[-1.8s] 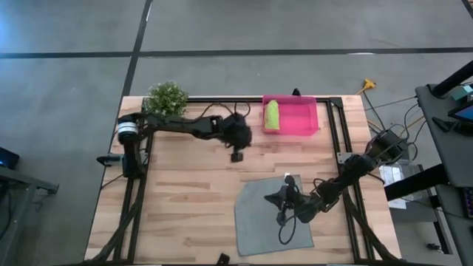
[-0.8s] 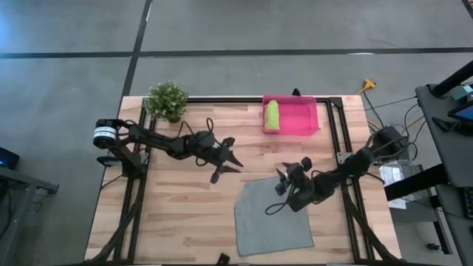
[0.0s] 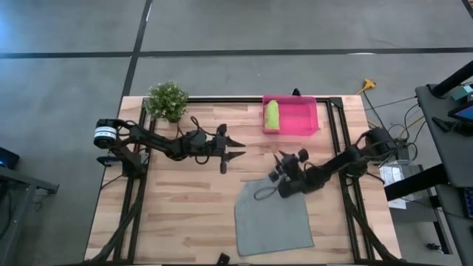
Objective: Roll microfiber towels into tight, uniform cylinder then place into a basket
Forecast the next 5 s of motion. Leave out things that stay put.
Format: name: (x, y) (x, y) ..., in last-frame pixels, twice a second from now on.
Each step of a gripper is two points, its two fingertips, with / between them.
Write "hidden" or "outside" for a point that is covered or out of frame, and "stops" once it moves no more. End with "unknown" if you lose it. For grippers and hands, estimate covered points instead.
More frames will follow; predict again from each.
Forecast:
robot's left gripper: (245, 146)/(245, 151) (247, 150)/(247, 155) (249, 153)/(249, 158) (250, 145)/(251, 150) (250, 141)/(251, 146) (245, 185)/(244, 188) (236, 185)/(235, 191) (236, 187)/(233, 196) (232, 198)/(229, 207) (238, 206)/(236, 214) (235, 218)/(233, 228)
robot's right gripper: (274, 154)/(278, 151) (258, 156)/(262, 152) (253, 165)/(255, 160) (254, 155)/(256, 151) (256, 136)/(258, 133) (255, 169)/(256, 163) (263, 186)/(263, 179) (263, 184)/(263, 178) (286, 209)/(285, 204) (302, 243)/(301, 232) (311, 259)/(312, 249)

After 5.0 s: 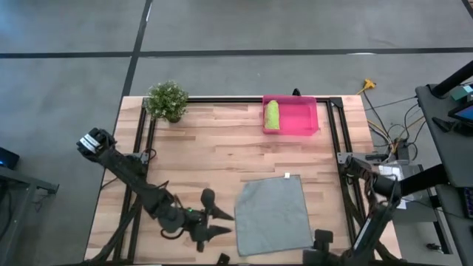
gray microfiber towel: (273, 215) (273, 215) (273, 215) (273, 215) (268, 215) (262, 205) (255, 193) (249, 180) (258, 170) stops
robot's left gripper: (235, 218)/(233, 228) (235, 228)/(234, 239) (237, 230)/(236, 241) (235, 233)/(234, 244) (235, 232)/(234, 243) (237, 230)/(236, 240) stops
robot's right gripper: (311, 259)/(312, 249) (312, 250)/(313, 244) (309, 247)/(309, 242) (307, 243)/(307, 240) (299, 240)/(299, 240) (278, 232)/(278, 232) (271, 203)/(271, 203) (273, 147)/(273, 147) (272, 143)/(272, 143) (269, 149)/(270, 149) (268, 149)/(268, 149)

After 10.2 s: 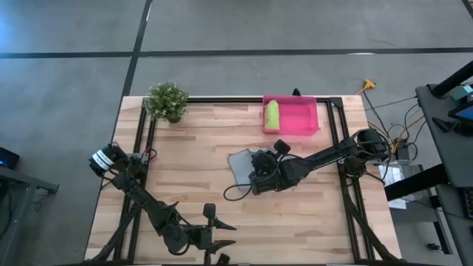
gray microfiber towel: (259, 169) (259, 169) (259, 169) (259, 169) (259, 169) (251, 171) (248, 171) (244, 174) (245, 175) stops
robot's left gripper: (237, 229)/(236, 240) (237, 229)/(236, 240) (237, 229)/(236, 240) (237, 229)/(236, 240) (237, 229)/(236, 240) (239, 221)/(240, 232) (219, 181)/(222, 189) (209, 169)/(212, 178) (214, 170)/(218, 182) (212, 167)/(215, 174) (214, 173)/(216, 181)
robot's right gripper: (260, 151)/(260, 151) (259, 151)/(259, 151) (258, 152)/(258, 151) (258, 152)/(258, 152) (257, 152)/(257, 152) (251, 152)/(251, 152) (250, 153)/(250, 153) (252, 155)/(252, 155) (255, 152)/(255, 152) (257, 157)/(257, 157) (257, 159)/(257, 159)

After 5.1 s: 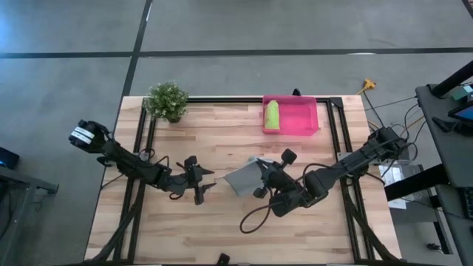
gray microfiber towel: (248, 177) (248, 177) (248, 177) (245, 173) (239, 157) (239, 143) (250, 138) (258, 148) (256, 151) (245, 159) (239, 166)
robot's left gripper: (214, 173)/(217, 182) (218, 168)/(221, 178) (220, 173)/(220, 174) (216, 165)/(216, 165) (197, 143)/(197, 143) (190, 132)/(190, 132) (191, 134)/(191, 134) (221, 156)/(223, 159) (236, 159)/(241, 169) (236, 146)/(242, 154) (214, 149)/(220, 155)
robot's right gripper: (257, 159)/(257, 159) (257, 159)/(257, 159) (258, 159)/(258, 158) (262, 158)/(262, 158) (270, 144)/(270, 144) (275, 120)/(275, 120) (266, 131)/(266, 131) (263, 144)/(263, 144) (254, 149)/(254, 149) (246, 154)/(248, 151) (255, 179)/(256, 175)

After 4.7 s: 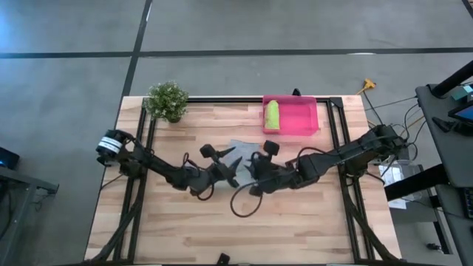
robot's left gripper: (235, 147)/(241, 155) (210, 154)/(216, 161) (202, 167)/(205, 174) (202, 174)/(205, 180) (205, 175)/(208, 180) (201, 175)/(204, 180) (197, 181)/(201, 185) (204, 182)/(208, 185) (209, 183)/(213, 186) (208, 186)/(212, 189) (210, 180)/(213, 184)
robot's right gripper: (245, 164)/(247, 160) (260, 180)/(260, 176) (273, 171)/(274, 167) (270, 168)/(274, 161) (270, 166)/(274, 161) (269, 168)/(273, 162) (271, 168)/(275, 161) stops

